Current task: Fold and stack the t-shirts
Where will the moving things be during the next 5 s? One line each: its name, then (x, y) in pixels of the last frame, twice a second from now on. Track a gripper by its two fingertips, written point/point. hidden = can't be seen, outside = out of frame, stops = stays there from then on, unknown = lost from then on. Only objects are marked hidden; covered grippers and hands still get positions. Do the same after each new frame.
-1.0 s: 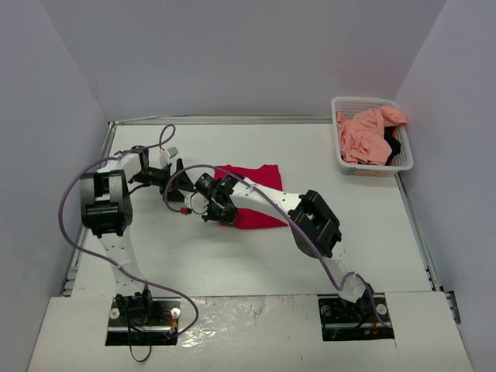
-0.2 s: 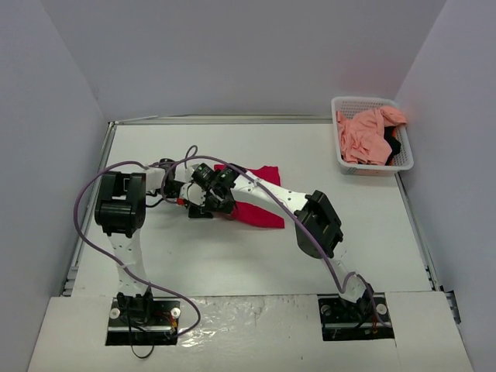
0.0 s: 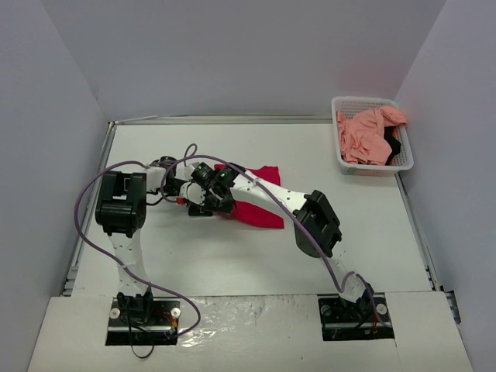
red folded t-shirt: (249, 195) (248, 197) (242, 196) (228, 189) (192, 168) (167, 160) (154, 158) (145, 157) stops
left gripper: (215, 194)/(207, 208) (219, 197)/(215, 205) (218, 197)/(215, 201) (205, 195)/(202, 197) (170, 175)/(167, 176) (147, 171)/(144, 172) (128, 161)/(124, 162) (113, 151)/(109, 152) (124, 148)/(118, 148) (155, 160)/(151, 160) (153, 157)/(150, 158)
right gripper: (212, 215)/(229, 212) (224, 222)/(231, 212) (248, 229)/(252, 213) (293, 237)/(302, 217) (299, 239)/(311, 219) (298, 240)/(310, 220) (297, 241)/(309, 221) (297, 243)/(308, 222) stops

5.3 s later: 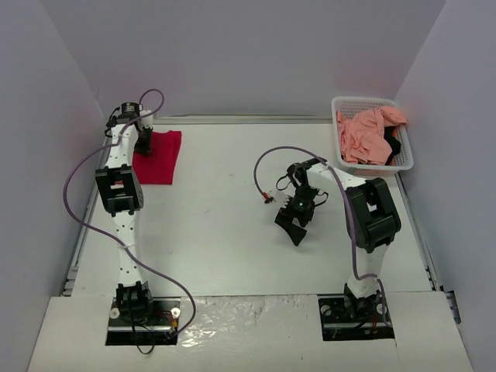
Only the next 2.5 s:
left gripper: (150, 155)/(146, 155) (148, 154)/(145, 154) (148, 148)/(144, 149) (152, 139)/(142, 139) (152, 118)/(129, 117) (166, 186)/(144, 179)
right gripper: (297, 245)/(307, 225) (296, 245)/(305, 227) (296, 244)/(305, 228) (297, 243)/(305, 228) (297, 242)/(306, 227) (297, 219)/(311, 204)

